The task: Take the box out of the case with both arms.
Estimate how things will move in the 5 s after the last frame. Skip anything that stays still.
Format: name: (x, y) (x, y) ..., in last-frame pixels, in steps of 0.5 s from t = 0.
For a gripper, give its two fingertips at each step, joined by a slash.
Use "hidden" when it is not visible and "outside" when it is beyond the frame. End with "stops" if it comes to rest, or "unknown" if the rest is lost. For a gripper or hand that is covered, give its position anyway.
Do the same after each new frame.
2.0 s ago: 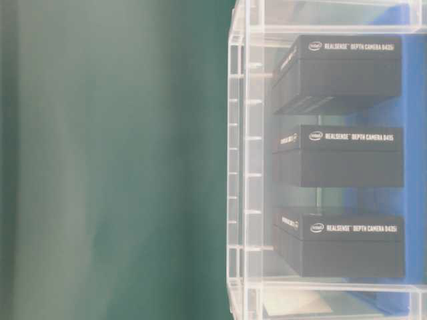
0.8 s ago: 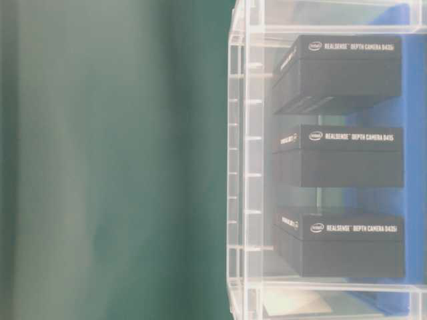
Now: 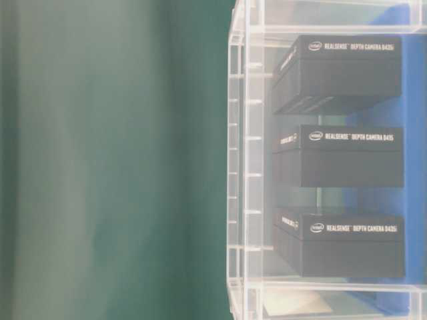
left gripper: outside outside outside outside outside outside outside outside outside (157, 261)/(162, 319) (166, 232)/(170, 293)
right gripper: outside outside outside outside outside outside outside outside outside (185, 73)/(189, 15) (196, 101)/(201, 44)

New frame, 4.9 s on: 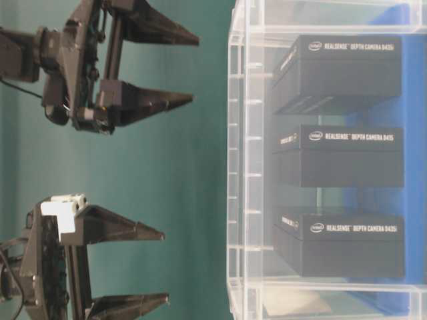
left gripper: (163, 237)/(168, 297) (176, 211)/(180, 272) (178, 206)/(183, 266) (180, 202)/(184, 262) (180, 202)/(184, 262) (194, 204)/(198, 264) (224, 202)/(228, 261) (271, 198)/(272, 258) (294, 202)/(299, 267) (300, 204)/(301, 268) (302, 205)/(302, 266)
right gripper: (193, 98)/(199, 41) (205, 111)/(211, 55) (205, 112)/(211, 57) (206, 113)/(211, 58) (206, 113)/(211, 58) (212, 114)/(216, 58) (240, 114)/(242, 59) (285, 111)/(287, 56) (298, 121)/(302, 61) (298, 120)/(302, 61) (295, 113)/(301, 58)

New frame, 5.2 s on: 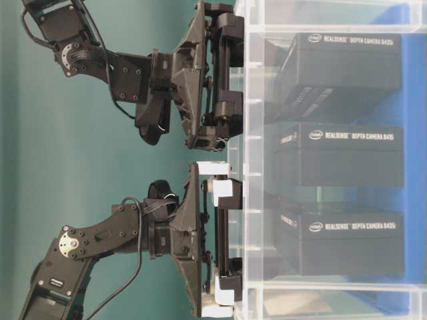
black RealSense D435i box: (336, 77) (312, 75) (239, 72) (172, 74) (145, 74) (119, 75) (115, 75) (115, 75) (115, 75) (113, 74) (98, 61)
black RealSense D435i box: (338, 239) (314, 236) (238, 228) (164, 222) (131, 220) (98, 218) (93, 218) (93, 218) (93, 218) (93, 218) (83, 225)
left gripper: (302, 205)/(302, 265) (277, 202)/(277, 262) (206, 197)/(203, 254) (139, 192)/(134, 249) (108, 190)/(103, 247) (77, 188)/(72, 246) (73, 188)/(67, 245) (73, 188)/(67, 245) (73, 188)/(67, 245) (72, 188)/(66, 246) (57, 189)/(51, 257)
right gripper: (293, 109)/(300, 57) (272, 110)/(276, 58) (204, 110)/(203, 57) (137, 110)/(137, 56) (111, 109)/(111, 55) (84, 108)/(85, 54) (80, 107)/(81, 53) (81, 107)/(81, 53) (81, 107)/(81, 53) (77, 107)/(78, 52) (58, 94)/(59, 32)

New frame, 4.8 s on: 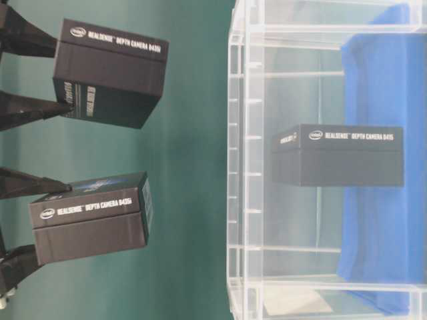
black RealSense D435i box: (109, 73) (83, 46) (58, 22) (54, 4) (55, 0) (55, 0) (59, 0) (63, 0) (128, 18) (269, 23) (343, 22)
black RealSense D435i box: (92, 219) (71, 233) (72, 276) (74, 300) (90, 307) (88, 309) (87, 311) (87, 309) (149, 307) (289, 317) (357, 318)
left gripper: (71, 188)/(65, 247) (39, 190)/(33, 269) (20, 232)/(13, 310) (13, 254)/(7, 319) (37, 262)/(30, 319) (34, 266)/(28, 319) (33, 268)/(27, 319) (33, 265)/(27, 319) (101, 266)/(94, 319) (236, 304)/(229, 319) (319, 308)/(315, 319)
right gripper: (73, 107)/(74, 51) (39, 77)/(39, 9) (7, 46)/(7, 0) (0, 24)/(0, 0) (0, 19)/(0, 0) (0, 20)/(0, 0) (0, 22)/(0, 0) (0, 23)/(0, 0) (55, 44)/(55, 0) (201, 52)/(201, 0) (299, 47)/(299, 0)

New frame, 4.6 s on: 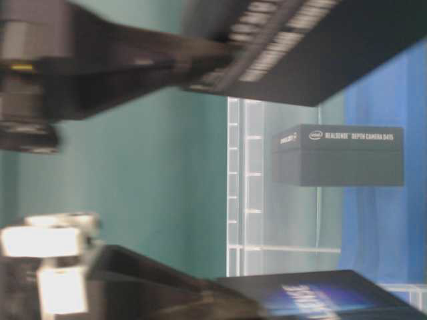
black RealSense D435i box: (304, 23) (355, 22) (406, 21) (426, 26) (426, 30) stops
black RealSense D435i box: (324, 319) (366, 317) (409, 314) (426, 304) (426, 282) (426, 284) stops
left gripper: (268, 315)/(262, 319) (334, 306)/(330, 319) (399, 297)/(398, 319) (426, 281)/(426, 319) (426, 276)/(426, 319) (251, 262)/(257, 319) (166, 257)/(174, 319) (120, 257)/(127, 319) (86, 265)/(93, 319) (83, 319)/(90, 319) outside
right gripper: (238, 52)/(238, 0) (316, 46)/(316, 0) (394, 39)/(394, 0) (426, 43)/(426, 0) (396, 39)/(396, 0) (238, 43)/(238, 0) (167, 42)/(167, 0) (129, 38)/(129, 0) (97, 20)/(97, 0) outside outside

